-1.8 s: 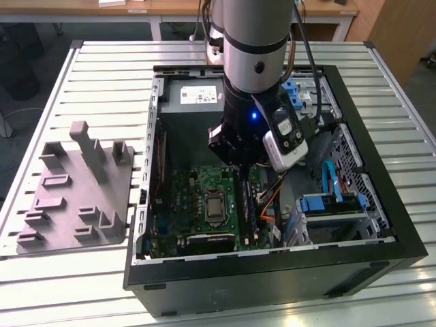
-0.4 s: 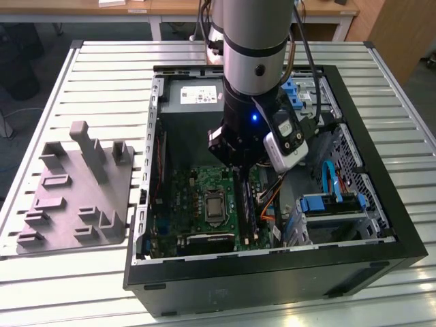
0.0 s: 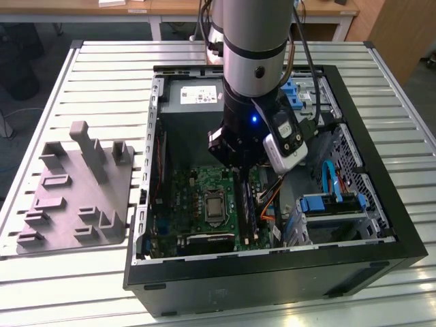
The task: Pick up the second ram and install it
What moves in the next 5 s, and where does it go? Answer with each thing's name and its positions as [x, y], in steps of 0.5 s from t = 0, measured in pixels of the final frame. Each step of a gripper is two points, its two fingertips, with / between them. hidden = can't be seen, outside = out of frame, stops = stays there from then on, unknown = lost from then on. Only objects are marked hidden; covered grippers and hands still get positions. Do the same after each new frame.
blue RAM stick: [244, 174] [243, 176] [243, 178] [243, 179] [243, 180] [243, 182] [243, 183] [243, 184] stops
robot gripper: [241, 170]/[245, 169] [241, 171]/[245, 171] [240, 172]/[245, 172] [240, 174]/[245, 174] [240, 175]/[244, 175] [240, 176]/[244, 176] [240, 177]/[244, 177] [240, 178]/[244, 178] stops

